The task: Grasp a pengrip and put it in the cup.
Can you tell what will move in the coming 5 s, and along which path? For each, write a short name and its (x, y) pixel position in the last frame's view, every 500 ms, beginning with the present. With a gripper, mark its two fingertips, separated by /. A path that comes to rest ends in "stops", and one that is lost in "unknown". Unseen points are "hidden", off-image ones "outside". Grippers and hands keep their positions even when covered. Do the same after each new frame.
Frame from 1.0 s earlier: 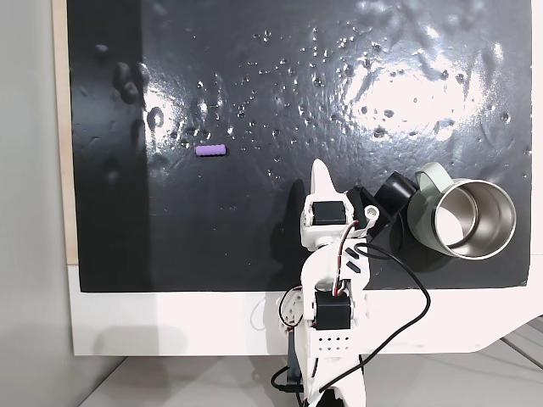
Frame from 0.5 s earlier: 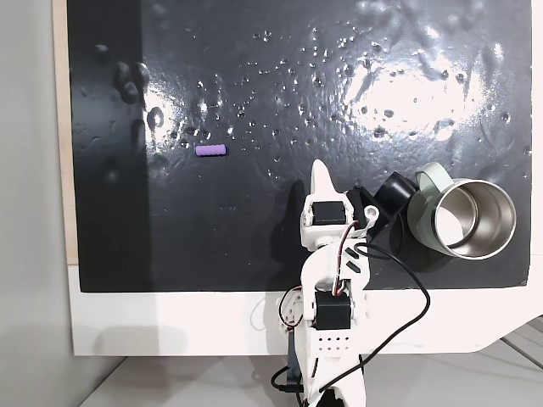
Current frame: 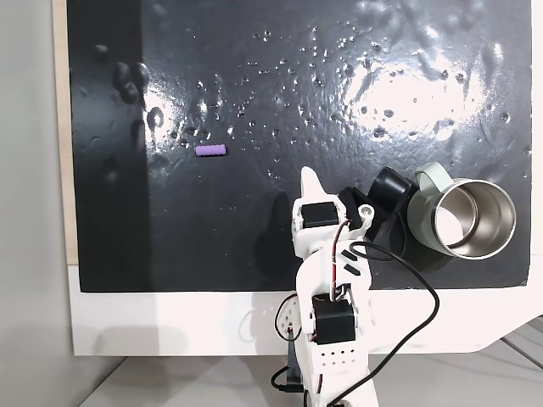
purple pen grip: (210, 150) hidden hidden hidden hidden hidden hidden hidden hidden (351, 169) (454, 226)
gripper: (312, 171)/(312, 171) (274, 161)/(274, 161) (246, 140)/(252, 97) (219, 155)/(220, 116) (220, 161)/(221, 126) (219, 159)/(220, 132) (221, 161)/(221, 159) (209, 147)/(209, 145) (252, 131)/(252, 129) (370, 172)/(370, 170) (468, 232)/(469, 230)

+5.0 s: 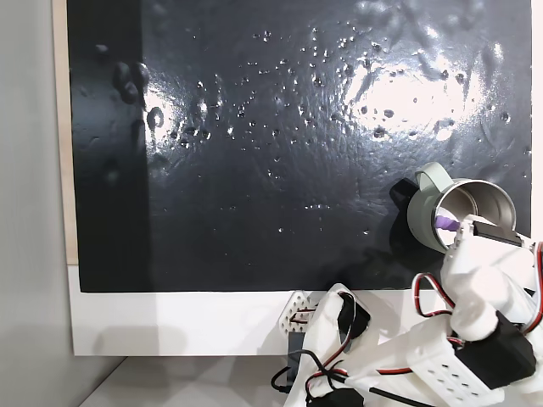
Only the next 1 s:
purple pen grip: (454, 226) (476, 240) (453, 220)
gripper: (468, 232)/(469, 230) (490, 247)/(491, 246) (490, 248)/(516, 198)

